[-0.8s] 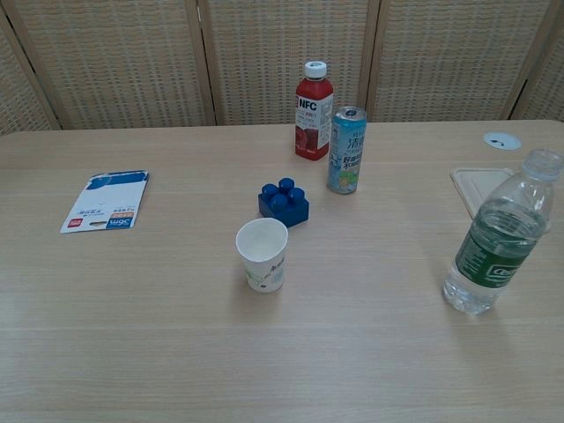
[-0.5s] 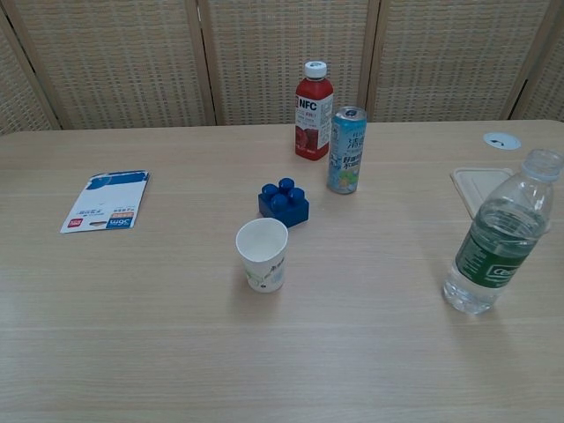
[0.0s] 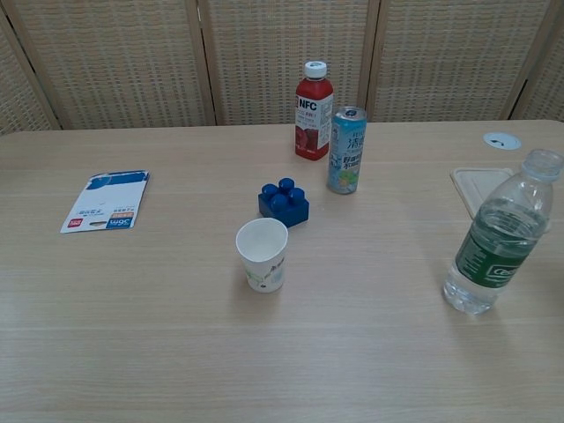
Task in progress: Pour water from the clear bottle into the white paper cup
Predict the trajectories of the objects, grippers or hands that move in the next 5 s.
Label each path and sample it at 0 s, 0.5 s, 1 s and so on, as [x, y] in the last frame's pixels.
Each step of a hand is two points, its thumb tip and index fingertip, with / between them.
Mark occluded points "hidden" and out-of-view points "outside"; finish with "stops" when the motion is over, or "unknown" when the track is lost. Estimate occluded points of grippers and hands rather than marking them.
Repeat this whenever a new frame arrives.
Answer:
clear water bottle with green label: [500, 236] [488, 234] [483, 234] [480, 233] [476, 226] [467, 195] [446, 162] [411, 165] [382, 165] [372, 169] [361, 170]
right robot hand: outside [502, 285]/[455, 188] [495, 280]/[452, 189] [472, 271]/[436, 193] [451, 255]/[426, 203] [445, 222]/[429, 195] [429, 194]/[413, 159] [399, 197]/[382, 153] [376, 197]/[355, 152] [372, 201]/[347, 155] [366, 202]/[339, 155]

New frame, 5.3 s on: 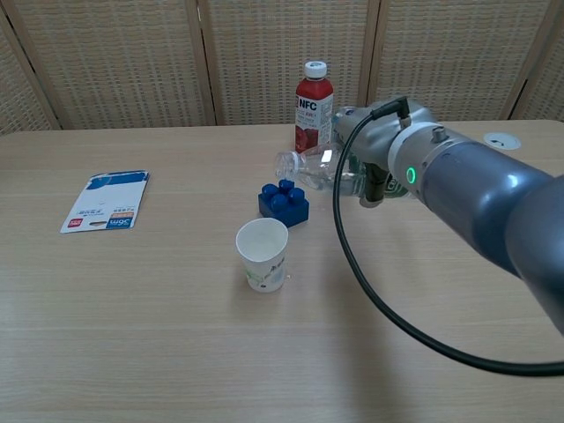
clear water bottle with green label: [354, 170] [348, 170] [347, 167] [348, 167] [350, 165] [346, 162] [350, 161] [362, 163] [378, 172] [382, 181] [388, 195]
right robot hand: [361, 202]/[335, 155] [356, 203]/[330, 155] [357, 199]/[329, 152] [359, 198]/[328, 152] [360, 195]/[331, 150] [343, 190]/[323, 148] [334, 187]/[325, 150] [336, 188]/[335, 153] [351, 197]/[351, 168] [354, 203]/[355, 177] [361, 214]/[359, 181]

